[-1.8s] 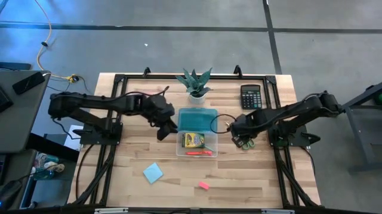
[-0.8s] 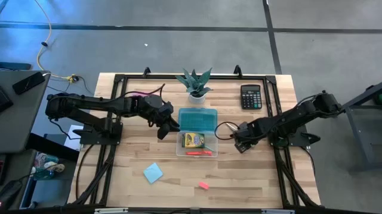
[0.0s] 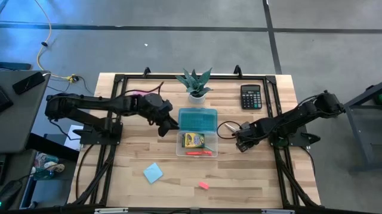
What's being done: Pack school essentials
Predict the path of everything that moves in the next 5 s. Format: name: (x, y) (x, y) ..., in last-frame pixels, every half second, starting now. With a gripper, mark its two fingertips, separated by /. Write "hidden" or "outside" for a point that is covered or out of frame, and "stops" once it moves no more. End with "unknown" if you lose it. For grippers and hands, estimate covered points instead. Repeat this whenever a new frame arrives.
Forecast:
green-handled scissors: (240, 136) (234, 133) (208, 127) (197, 139) (197, 141) (199, 140) stops
robot's left gripper: (178, 124)/(179, 128) (167, 115)/(167, 118) (165, 111)/(166, 114) (165, 111)/(166, 115) (164, 111)/(165, 115) (164, 112)/(165, 115) (164, 112)/(165, 116) (154, 118)/(157, 124) (150, 131)/(153, 137) (147, 138)/(151, 144) (148, 137)/(152, 142)
robot's right gripper: (249, 144)/(250, 143) (242, 143)/(243, 143) (219, 136)/(220, 134) (209, 147)/(209, 146) (212, 141)/(212, 140) (213, 142)/(214, 138) (212, 141)/(214, 136) (207, 130)/(210, 126) (218, 113)/(222, 108) (216, 131)/(220, 127) (204, 162)/(205, 156)

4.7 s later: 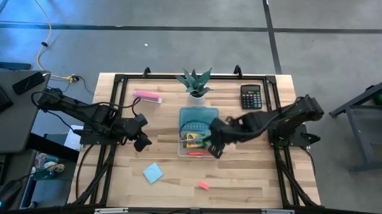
robot's right gripper: (211, 141)/(214, 136) (201, 168)/(202, 161) (203, 182)/(205, 177) (203, 187)/(205, 182) (204, 189)/(206, 183) (209, 181)/(210, 177) (209, 182)/(210, 180) (204, 177)/(205, 175) (195, 158)/(196, 156) (195, 152)/(195, 150) (195, 153)/(196, 147)

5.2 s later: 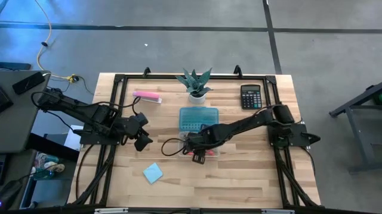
robot's left gripper: (149, 135)/(152, 141) (151, 134)/(155, 140) (153, 131)/(157, 136) (153, 132)/(157, 137) (151, 139)/(155, 145) (149, 149)/(153, 156) (146, 154)/(148, 162) (148, 159)/(149, 167) (151, 164)/(152, 171) (153, 170)/(156, 178) (151, 166)/(158, 180)
robot's right gripper: (196, 150)/(198, 143) (206, 130)/(208, 123) (224, 134)/(224, 127) (237, 124)/(237, 117) (239, 122)/(240, 117) (241, 116)/(243, 110) stops

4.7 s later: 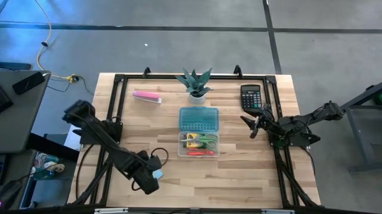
blue sticky note pad: (153, 173) (153, 173) (153, 173) (153, 173) (155, 171) hidden (191, 144) (193, 148) stops
robot's left gripper: (152, 168)/(156, 182) (151, 165)/(158, 179) (151, 166)/(159, 179) (151, 166)/(158, 179) (154, 166)/(159, 177) (175, 154)/(177, 166) (193, 140)/(192, 152) (194, 138)/(193, 152) (194, 134)/(194, 149) (180, 115)/(182, 130) (166, 117)/(172, 129)

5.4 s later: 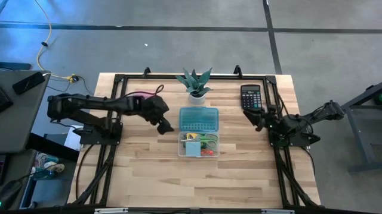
clear pencil box with teal lid: (199, 132) (199, 132) (199, 132) (199, 132) (199, 132) (199, 132) (199, 133) (199, 134) (201, 134) (200, 137) (199, 141)
robot's left gripper: (167, 122)/(173, 130) (167, 113)/(172, 118) (170, 110)/(170, 110) (173, 115)/(173, 115) (178, 115)/(178, 115) (182, 111)/(182, 111) (183, 111)/(183, 111) (185, 113)/(185, 113) (185, 112)/(185, 112) (184, 122)/(184, 122) (184, 130)/(184, 130)
robot's right gripper: (243, 112)/(244, 109) (247, 101)/(247, 100) (242, 103)/(245, 102) (229, 113)/(233, 113) (225, 137)/(228, 137) (222, 155)/(225, 155) (213, 168)/(216, 167) (203, 164)/(207, 163) (203, 161)/(207, 160) (203, 159)/(206, 159) (200, 164)/(203, 164)

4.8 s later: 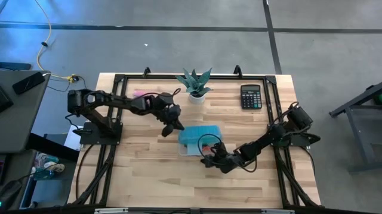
robot's left gripper: (184, 129)/(184, 129) (183, 130)/(183, 130) (186, 138)/(186, 138) (187, 139)/(187, 139) (187, 134)/(187, 134) (187, 133)/(187, 133) (180, 117)/(180, 117) (152, 111)/(152, 111) (148, 115)/(148, 115) (151, 120)/(151, 120) (151, 119)/(151, 119)
robot's right gripper: (201, 160)/(204, 160) (200, 173)/(203, 173) (206, 148)/(210, 146) (212, 140)/(213, 140) (211, 144)/(211, 144) (212, 141)/(212, 141) (210, 119)/(210, 119) (230, 94)/(230, 94) (242, 101)/(242, 101) (238, 108)/(238, 108) (238, 109)/(238, 109)

